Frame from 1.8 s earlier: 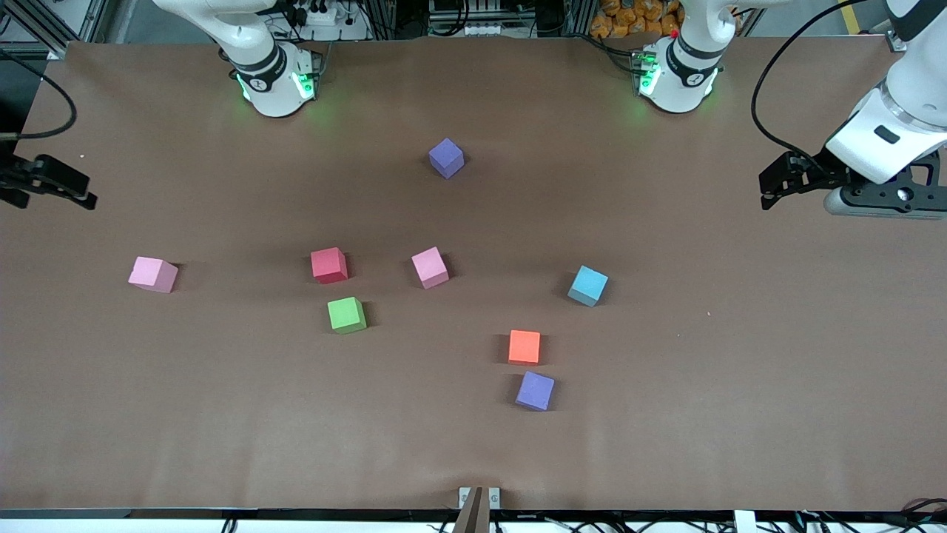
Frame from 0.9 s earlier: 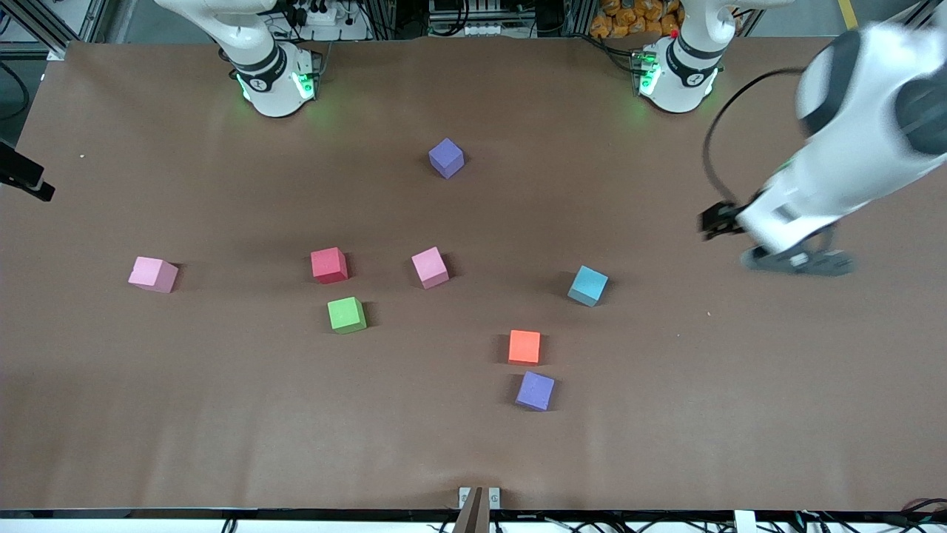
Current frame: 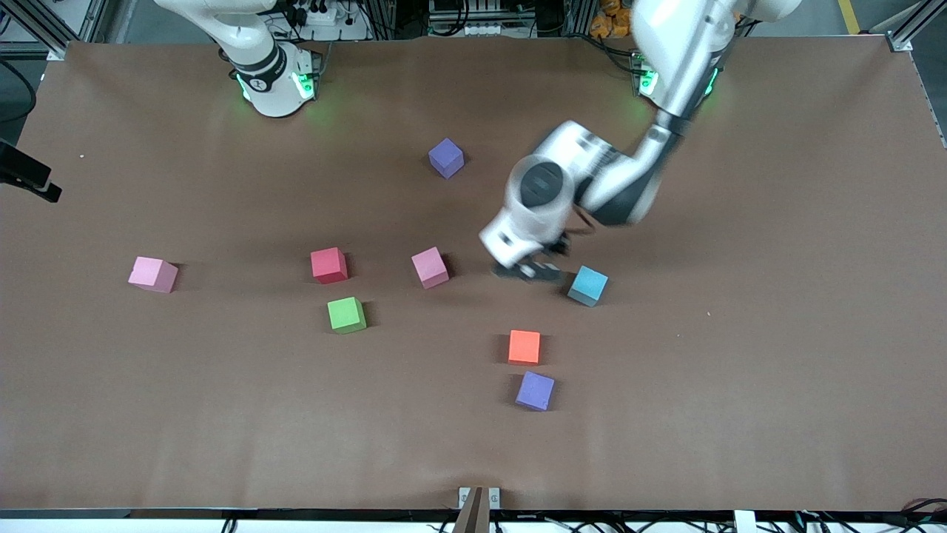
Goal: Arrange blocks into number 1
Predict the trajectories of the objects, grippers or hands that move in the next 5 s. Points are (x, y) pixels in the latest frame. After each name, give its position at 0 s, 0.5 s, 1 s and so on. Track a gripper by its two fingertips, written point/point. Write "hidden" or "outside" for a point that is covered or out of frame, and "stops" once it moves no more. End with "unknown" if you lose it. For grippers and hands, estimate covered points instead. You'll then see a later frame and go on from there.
robot's left gripper: (507, 248)/(548, 253) (425, 157)/(459, 170) (427, 144)/(454, 160) (430, 150)/(455, 164) (433, 170)/(454, 171) (438, 186)/(460, 184) (434, 176)/(455, 175) (427, 175)/(462, 173) (441, 207)/(479, 200) (514, 282)/(554, 271) (557, 305)/(596, 292)
robot's right gripper: outside/(56, 196) outside/(58, 194) outside/(61, 187) outside/(61, 187) outside/(62, 187) outside/(61, 187) (1, 183)/(66, 187) (8, 184)/(72, 187) (13, 185)/(77, 187) (22, 187)/(86, 187) (23, 187)/(88, 187)

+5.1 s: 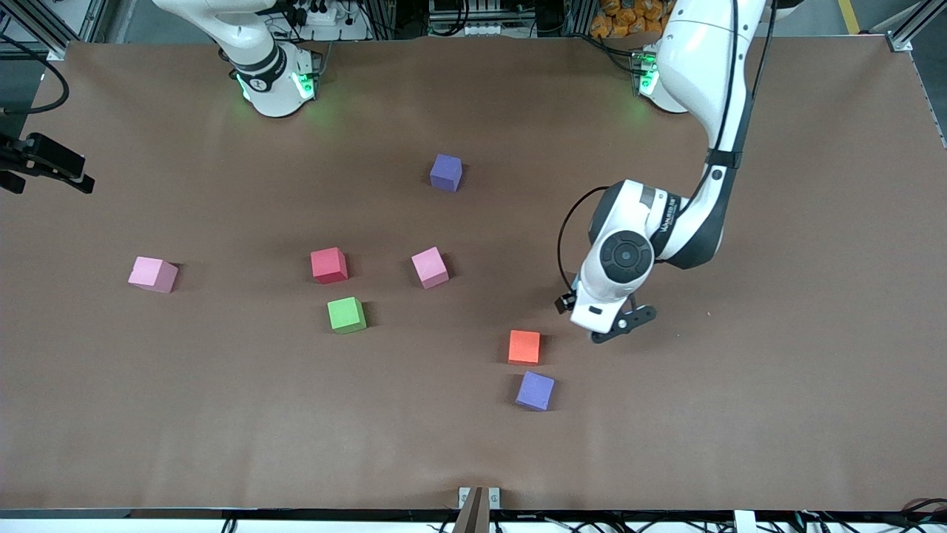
light blue block: hidden (587, 286) (587, 286) (584, 288) (539, 279) (466, 232) (444, 211) (440, 195) (443, 188) stops
robot's left gripper: (569, 305)/(607, 288) (576, 304)/(601, 274) (579, 300)/(597, 267) (581, 295)/(595, 276) (523, 279)/(545, 269) (450, 225)/(473, 225) (434, 207)/(455, 210) (433, 189)/(454, 193) (441, 184)/(461, 187) (439, 183)/(460, 184) (431, 186)/(466, 185)
robot's right gripper: (25, 187)/(90, 187) (26, 187)/(91, 187) (33, 189)/(97, 188) (35, 191)/(98, 191) (35, 192)/(99, 191) (34, 194)/(98, 193) (32, 194)/(97, 194) (36, 198)/(99, 197) (44, 207)/(106, 207) (70, 225)/(130, 223) (113, 257)/(169, 253)

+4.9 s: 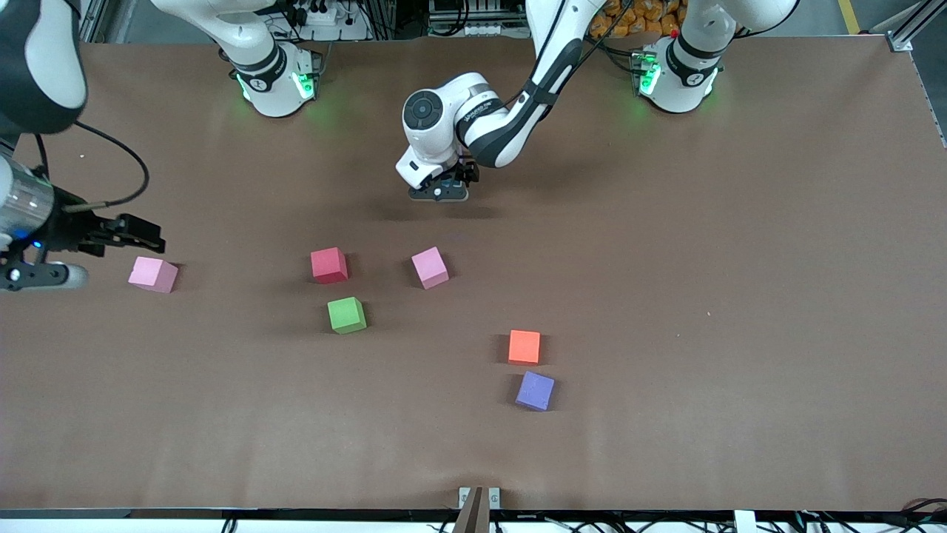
pink block: (431, 268) (431, 268) (431, 268) (431, 268) (431, 268) (431, 268) (431, 268) (430, 268) (428, 263) (437, 243) (444, 224)
robot's left gripper: (432, 182)/(465, 182) (455, 236)/(494, 229) (507, 291)/(549, 290) (502, 315)/(543, 317) (512, 330)/(552, 333) (508, 335)/(547, 339) (505, 339)/(545, 343) (505, 340)/(545, 344) (504, 343)/(544, 347) (510, 351)/(551, 354) (515, 353)/(556, 355)
robot's right gripper: (103, 250)/(159, 246) (149, 272)/(203, 266) (258, 297)/(307, 285) (353, 287)/(396, 275) (390, 283)/(430, 271) (405, 275)/(442, 262) (412, 272)/(449, 258) (415, 274)/(442, 264) (411, 260)/(433, 254) (423, 236)/(446, 234) (431, 219)/(453, 218)

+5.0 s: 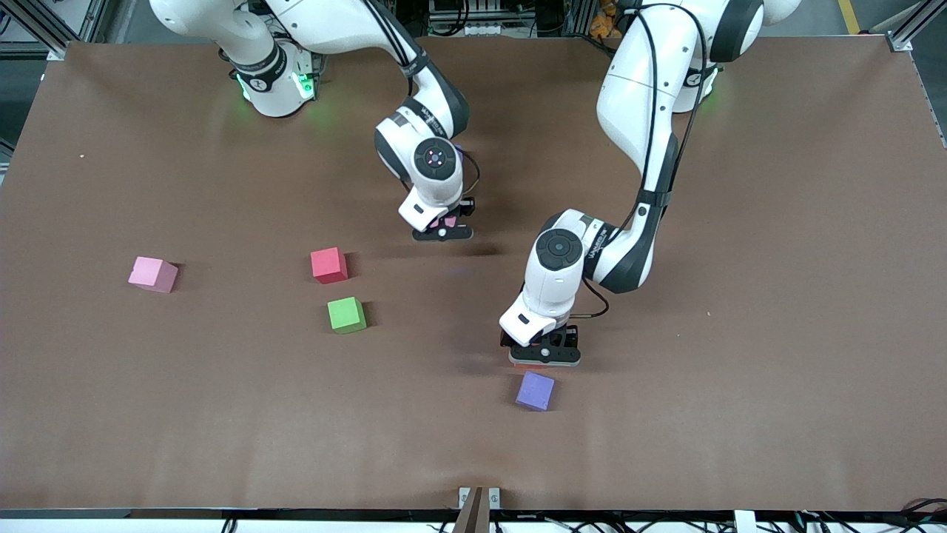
orange block: (527, 351) (529, 351) (533, 351) (538, 352) (537, 351) hidden hidden (448, 256) (451, 247) (451, 241) (449, 239)
robot's left gripper: (515, 352)/(556, 354) (514, 352)/(555, 351) (515, 354)/(555, 354) (524, 356)/(553, 355) (528, 352)/(554, 351) (495, 332)/(520, 329) (437, 281)/(461, 276) (436, 261)/(459, 257) (439, 250)/(463, 246) (439, 245)/(463, 242) (437, 243)/(460, 240)
robot's right gripper: (432, 218)/(454, 217) (434, 212)/(457, 212) (429, 210)/(460, 210) (419, 210)/(456, 208) (361, 234)/(403, 233) (293, 272)/(336, 268) (265, 293)/(309, 286) (261, 307)/(304, 297) (274, 315)/(314, 305) (299, 313)/(338, 305) (330, 313)/(369, 307)

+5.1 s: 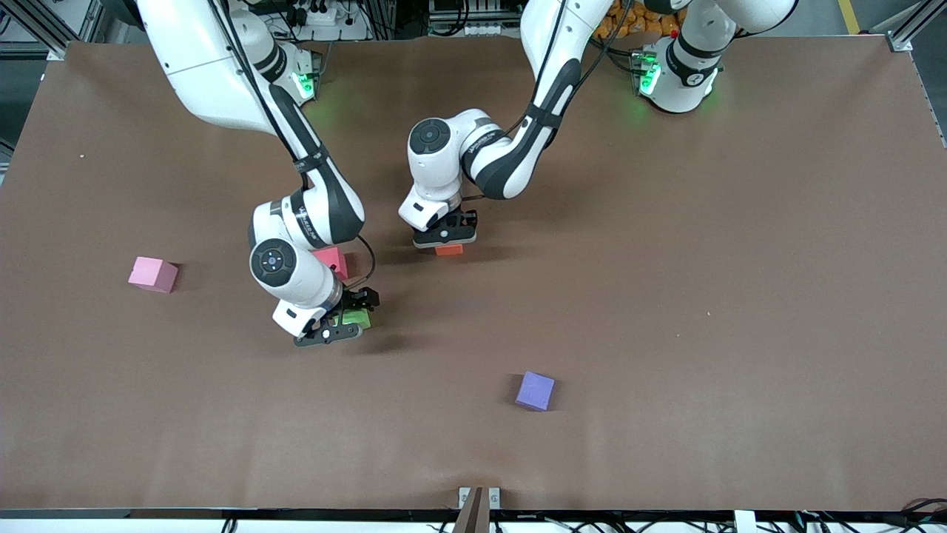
green block: (352, 315) (350, 318) (348, 321) (368, 308) (416, 277) (433, 268) (444, 262) stops
robot's left gripper: (436, 242)/(459, 239) (436, 236)/(460, 234) (428, 241)/(467, 237) (515, 301)/(559, 289) (699, 316)/(747, 296) (785, 300)/(836, 284) (748, 263)/(803, 256) (757, 217)/(817, 217) (759, 207)/(821, 208) (759, 201)/(822, 202) (749, 198)/(812, 201)
robot's right gripper: (330, 315)/(369, 308) (337, 318)/(362, 313) (333, 321)/(358, 317) (354, 306)/(379, 305) (404, 274)/(429, 274) (421, 260)/(446, 259) (428, 260)/(452, 259) (430, 261)/(453, 261) (435, 259)/(459, 258) (434, 256)/(458, 256) (424, 258)/(462, 258)

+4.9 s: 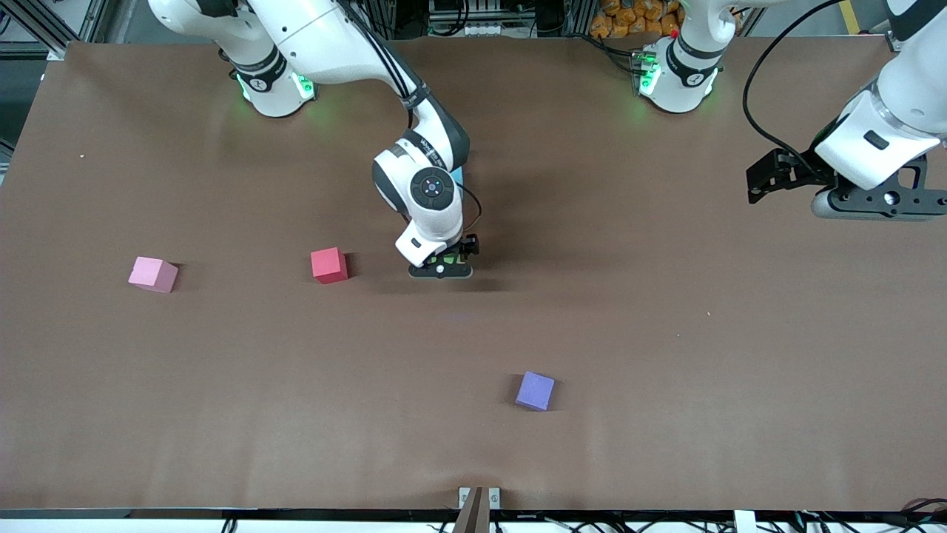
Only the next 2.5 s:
robot's right gripper: (426, 256)/(463, 256) (411, 267)/(451, 270) (357, 272)/(403, 279) (235, 276)/(284, 287) (68, 237)/(123, 243) (37, 199)/(95, 204)

